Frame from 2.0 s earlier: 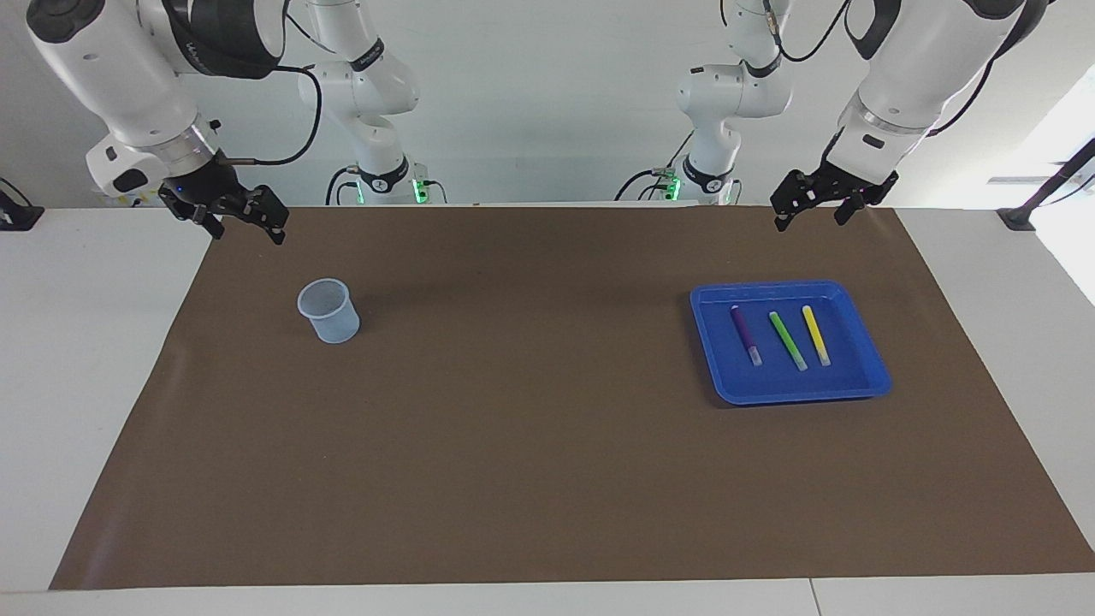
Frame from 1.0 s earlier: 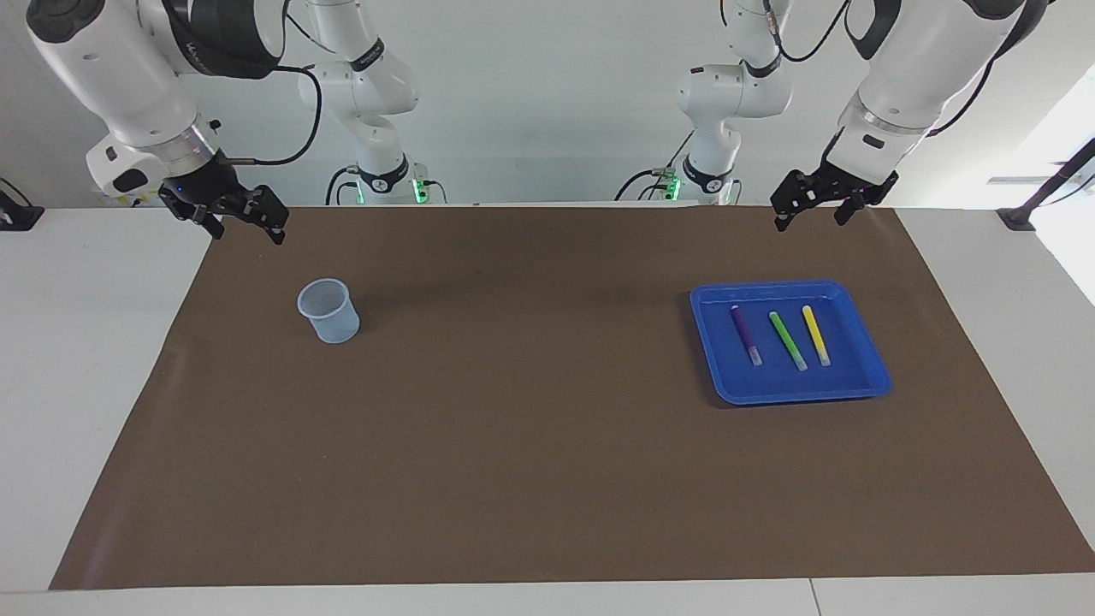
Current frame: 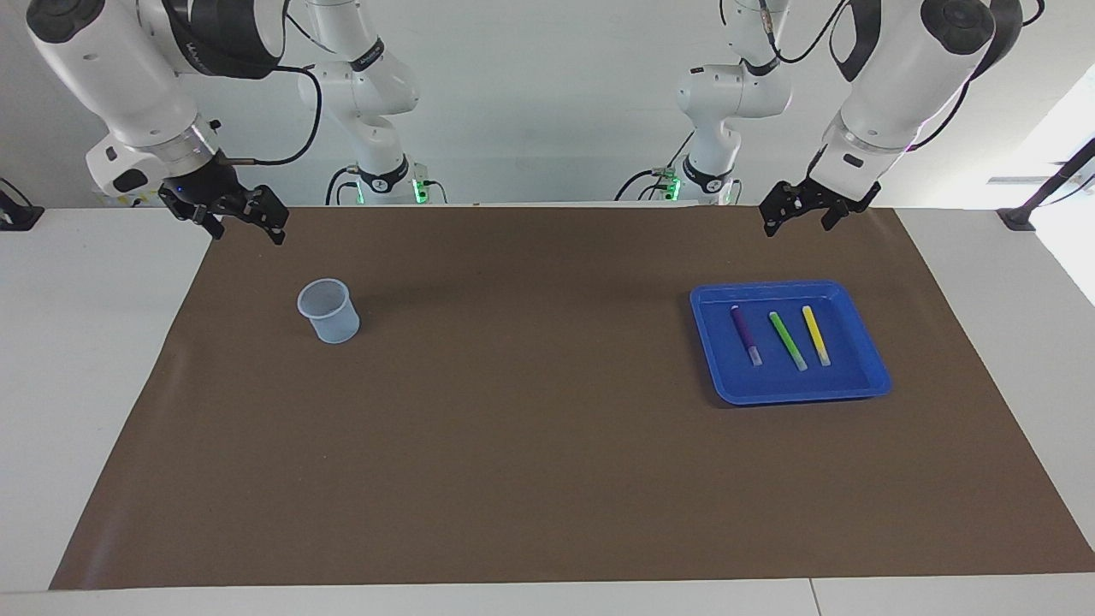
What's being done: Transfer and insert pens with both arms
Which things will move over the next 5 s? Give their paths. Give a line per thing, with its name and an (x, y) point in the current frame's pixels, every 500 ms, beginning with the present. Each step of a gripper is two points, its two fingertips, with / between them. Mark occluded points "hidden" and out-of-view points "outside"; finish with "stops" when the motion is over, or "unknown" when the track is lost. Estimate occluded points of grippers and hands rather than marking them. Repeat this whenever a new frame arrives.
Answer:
yellow pen: (816, 335) (816, 335) (816, 335) (816, 335) (816, 335) (816, 335) (816, 335) (815, 335) (821, 329) (787, 306) (705, 272)
robot's left gripper: (769, 232)/(822, 226) (774, 245)/(823, 241) (781, 278)/(826, 276) (786, 314)/(827, 315) (796, 328)/(831, 331) (797, 333)/(826, 336) (803, 336)/(816, 337) (806, 336)/(814, 337) (815, 328)/(823, 328) (783, 307)/(791, 305) (694, 277)/(699, 271)
robot's right gripper: (222, 235)/(279, 240) (222, 235)/(279, 240) (222, 235)/(279, 240) (222, 235)/(279, 240) (222, 235)/(279, 240) (222, 235)/(279, 240) (222, 235)/(279, 240) (224, 233)/(281, 238) (244, 232)/(301, 234) (310, 231)/(357, 220) (359, 233)/(397, 222)

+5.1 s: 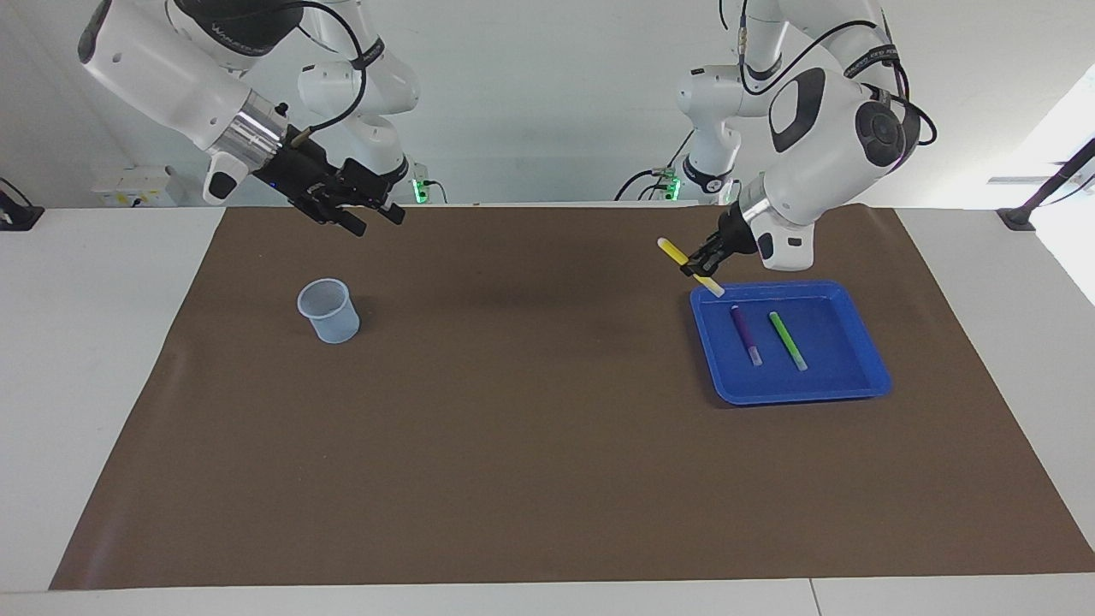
yellow pen: (691, 267) (637, 259) (584, 251) (549, 245) (546, 243) (546, 244) (547, 245) (547, 246) (534, 246) (444, 248) (330, 263)
robot's left gripper: (682, 272)/(687, 266) (607, 261)/(608, 253) (557, 256)/(557, 247) (544, 251)/(542, 242) (544, 250)/(542, 241) (544, 251)/(542, 242) (544, 252)/(543, 244) (545, 253)/(544, 244) (544, 254)/(541, 239) (553, 256)/(543, 210) (593, 274)/(592, 234)
robot's right gripper: (367, 231)/(403, 220) (434, 236)/(469, 223) (485, 232)/(523, 215) (503, 231)/(539, 217) (506, 234)/(537, 222) (508, 236)/(536, 225) (517, 236)/(538, 227) (525, 235)/(532, 232) (519, 237)/(526, 234) (423, 236)/(432, 233) (318, 256)/(328, 253)

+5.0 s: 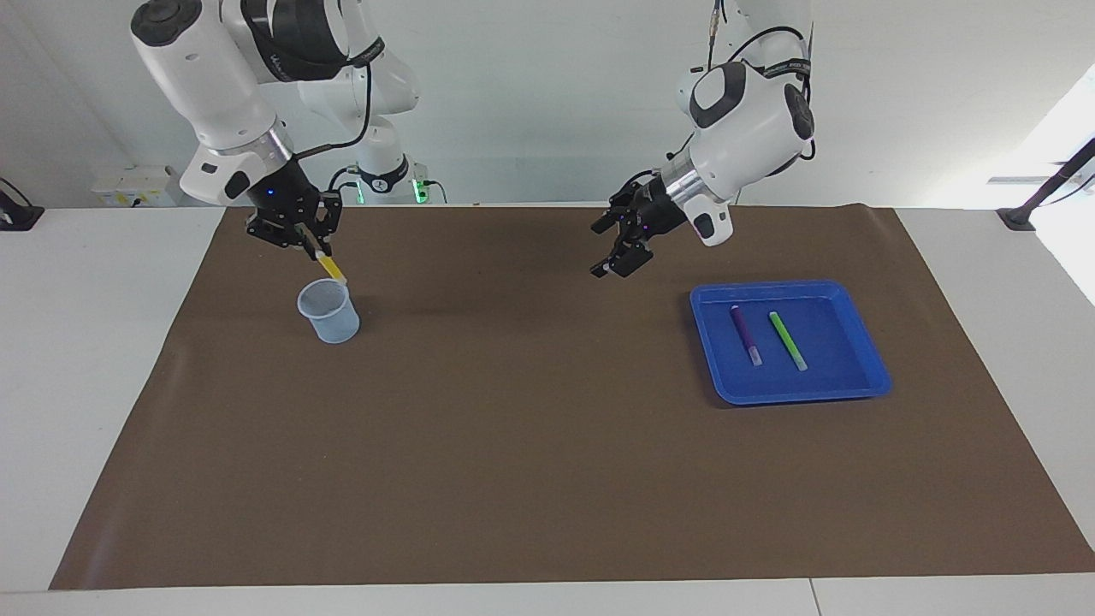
yellow pen: (328, 264) (310, 286) (320, 300) (328, 323) stops
green pen: (787, 341) (787, 341) (787, 341) (787, 341) (787, 341) (787, 341) (786, 341) (788, 337) (773, 321) (706, 298) (609, 279)
robot's left gripper: (593, 274)/(593, 234) (669, 282)/(689, 251) (735, 298)/(770, 283) (768, 327)/(810, 326) (767, 344)/(803, 346) (765, 343)/(795, 345) (777, 345)/(785, 346) (779, 343)/(787, 343) (770, 326)/(777, 324) (700, 305)/(704, 299) (603, 287)/(603, 280)
robot's right gripper: (317, 256)/(328, 253) (296, 274)/(305, 271) (301, 281)/(310, 278) (287, 287)/(327, 275) (324, 285)/(371, 266) (392, 269)/(430, 255) (411, 265)/(445, 250) (431, 258)/(463, 243) (450, 257)/(484, 243) (456, 257)/(490, 242) (484, 253)/(516, 239)

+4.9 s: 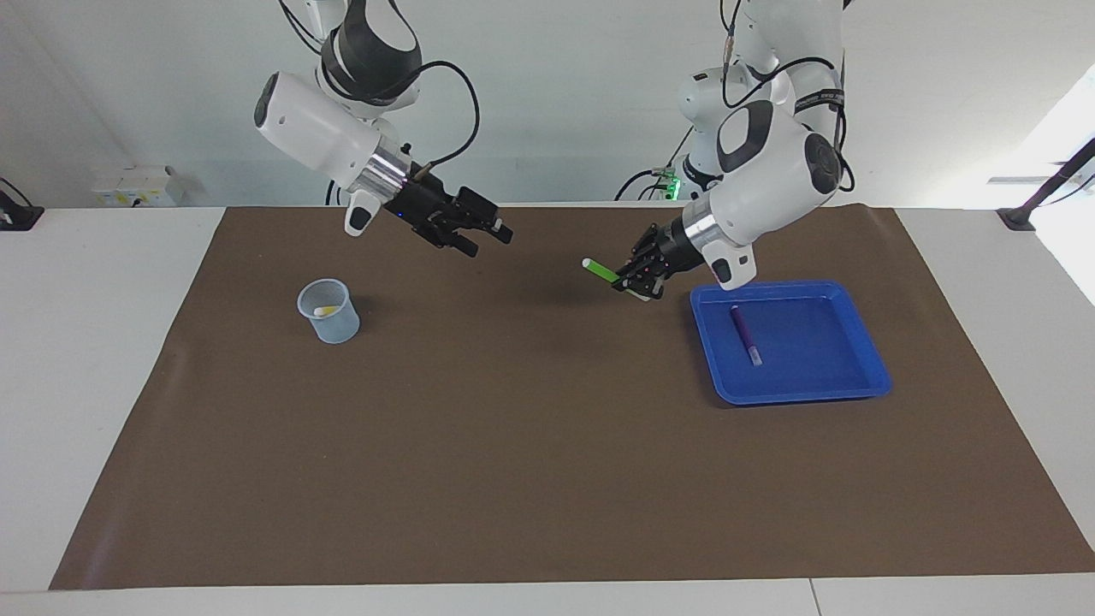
green pen: (616, 281) (555, 268) (548, 267) (547, 267) (544, 268) (479, 272) (369, 274) (320, 290) (323, 314) (325, 323) (325, 323)
robot's left gripper: (614, 288)/(615, 281) (550, 276)/(550, 269) (547, 276)/(546, 268) (546, 275)/(546, 267) (547, 277)/(546, 267) (593, 295)/(587, 252) (670, 313)/(673, 274) (712, 313)/(740, 291) (733, 330)/(774, 323) (725, 344)/(764, 341) (732, 347)/(751, 346)
robot's right gripper: (478, 253)/(510, 240) (511, 253)/(546, 240) (514, 260)/(542, 248) (523, 259)/(538, 253) (526, 259)/(533, 256) (451, 254)/(459, 252) (317, 260)/(327, 257) (301, 274)/(311, 271) (300, 294)/(317, 289) (292, 280)/(342, 261) (382, 258)/(424, 239)

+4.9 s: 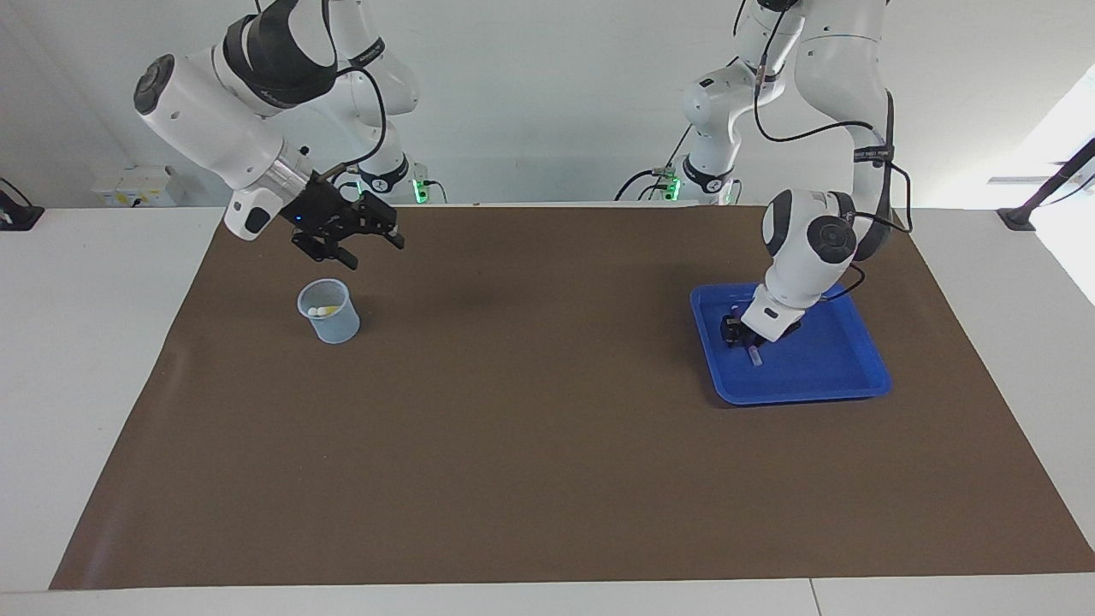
purple pen: (746, 335) (741, 335) (750, 326) (712, 299) (647, 278) (577, 264) (551, 256) (536, 250) stops
robot's left gripper: (727, 346)/(755, 345) (737, 347)/(745, 347) (748, 338)/(755, 337) (737, 315)/(743, 311) (642, 285)/(644, 278) (584, 277)/(584, 269) (549, 268)/(548, 260) stops
robot's right gripper: (356, 265)/(400, 246) (421, 249)/(459, 232) (450, 245)/(489, 229) (461, 249)/(496, 233) (473, 252)/(509, 236) (497, 250)/(532, 235) (512, 248)/(547, 233) (518, 252)/(547, 239) (521, 253)/(541, 244) stops

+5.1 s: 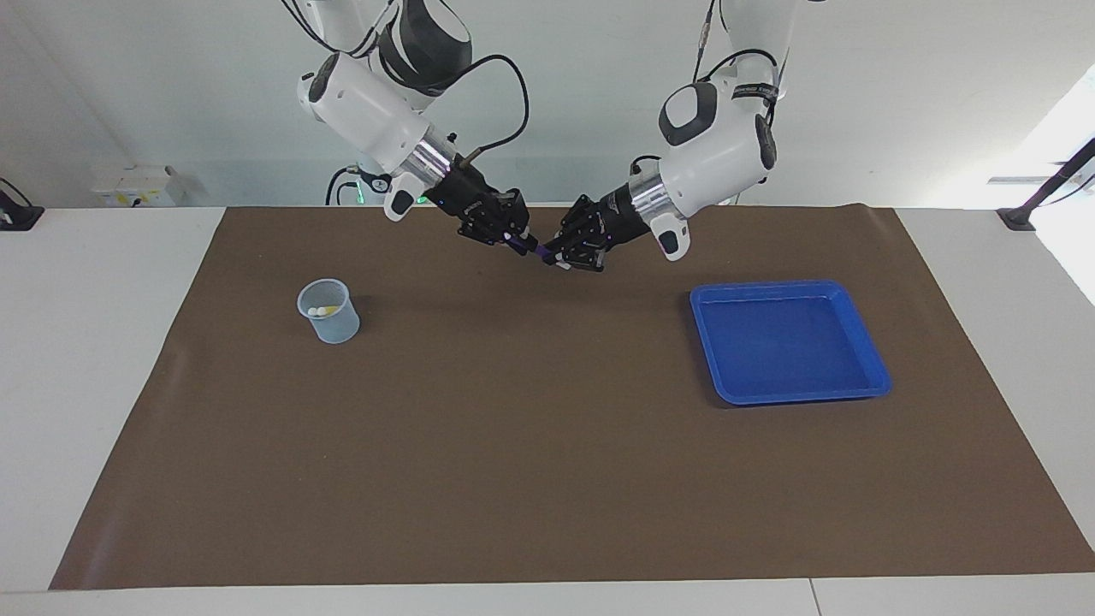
purple pen: (539, 252) (533, 252) (399, 252) (319, 274) (325, 301) (328, 319) stops
robot's left gripper: (544, 263)/(543, 255) (544, 264)/(542, 241) (579, 287)/(573, 245) (607, 287)/(619, 253) (671, 296)/(690, 268) (725, 302)/(752, 279) (769, 293)/(804, 275) (773, 284)/(813, 268) (795, 260)/(845, 251) (788, 238)/(841, 238) (774, 233)/(828, 233)
robot's right gripper: (527, 252)/(535, 248) (519, 249)/(527, 246) (399, 252)/(409, 249) (311, 274)/(322, 270) (322, 295)/(332, 291) (301, 298)/(344, 283) (263, 264)/(319, 247) (233, 238)/(292, 232) (213, 233)/(274, 231) (191, 227)/(253, 227) (205, 228)/(269, 225)

